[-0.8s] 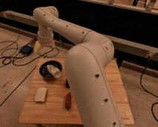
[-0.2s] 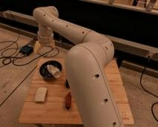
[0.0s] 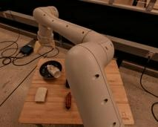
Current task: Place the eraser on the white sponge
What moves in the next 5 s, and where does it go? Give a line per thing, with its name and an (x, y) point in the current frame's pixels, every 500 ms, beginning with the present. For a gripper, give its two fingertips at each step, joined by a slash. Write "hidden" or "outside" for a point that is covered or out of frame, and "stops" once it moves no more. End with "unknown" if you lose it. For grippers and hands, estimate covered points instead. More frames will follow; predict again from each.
robot's right gripper: (38, 55)/(53, 49) (38, 55)/(53, 49) (38, 55)/(53, 49) (40, 58)/(55, 51) (47, 66)/(62, 60) (53, 73)/(68, 67) (56, 79)/(71, 73) (58, 82)/(72, 76) (61, 84)/(74, 78) (62, 84)/(75, 79) (62, 84)/(76, 80)

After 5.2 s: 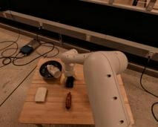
black eraser: (70, 81) (70, 80) (71, 79) (65, 77) (53, 79) (45, 83) (40, 88) (39, 91) (39, 92) stops
robot's right gripper: (63, 84)/(76, 80) (67, 83)/(72, 81) (70, 81)/(71, 81) (65, 78)/(66, 78) (54, 79)/(55, 79) (45, 84)/(46, 83) (41, 89)/(42, 88) (39, 92)/(39, 91) (39, 94)/(40, 92) (37, 98)/(42, 90) (35, 101)/(44, 86)

